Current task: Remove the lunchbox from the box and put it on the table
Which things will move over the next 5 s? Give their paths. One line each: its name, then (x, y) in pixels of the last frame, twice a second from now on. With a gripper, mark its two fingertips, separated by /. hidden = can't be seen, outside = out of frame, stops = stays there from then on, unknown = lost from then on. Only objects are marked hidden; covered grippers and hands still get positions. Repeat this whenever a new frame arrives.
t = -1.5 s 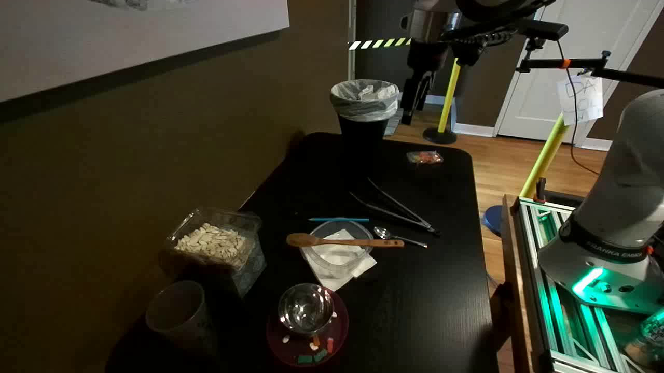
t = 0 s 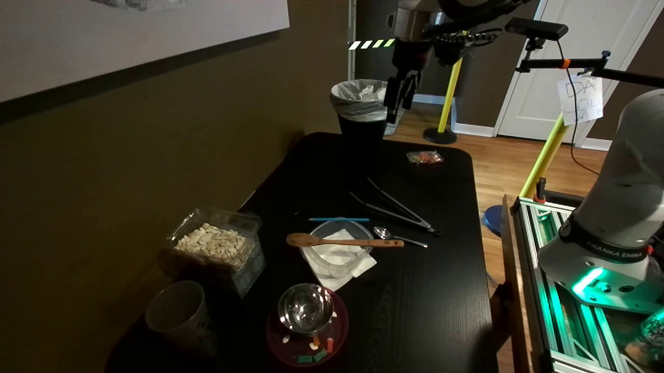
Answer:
clear plastic lunchbox with nuts: (212, 245) (212, 245) (212, 245) (212, 245) (212, 245) (212, 245) (211, 244) (208, 241) (217, 219) (242, 198) (254, 189)
gripper: (405, 108)/(391, 122) (349, 115)/(333, 131) (302, 145)/(283, 165) (301, 139)/(279, 157) (270, 170)/(243, 189) (251, 194)/(226, 216) (250, 204)/(234, 219) (236, 216)/(232, 219) (231, 204)/(228, 206) (263, 178)/(259, 179) (278, 178)/(274, 178)

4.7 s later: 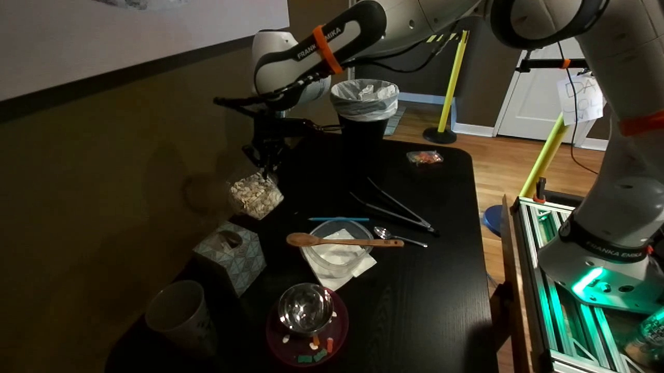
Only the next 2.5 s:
clear plastic lunchbox with nuts: (252, 191) (256, 189) (266, 180) (278, 177) (285, 177) (285, 173)
gripper: (271, 177)/(267, 177) (277, 178)/(273, 178) (283, 169)/(279, 168) (298, 170)/(295, 168) stops

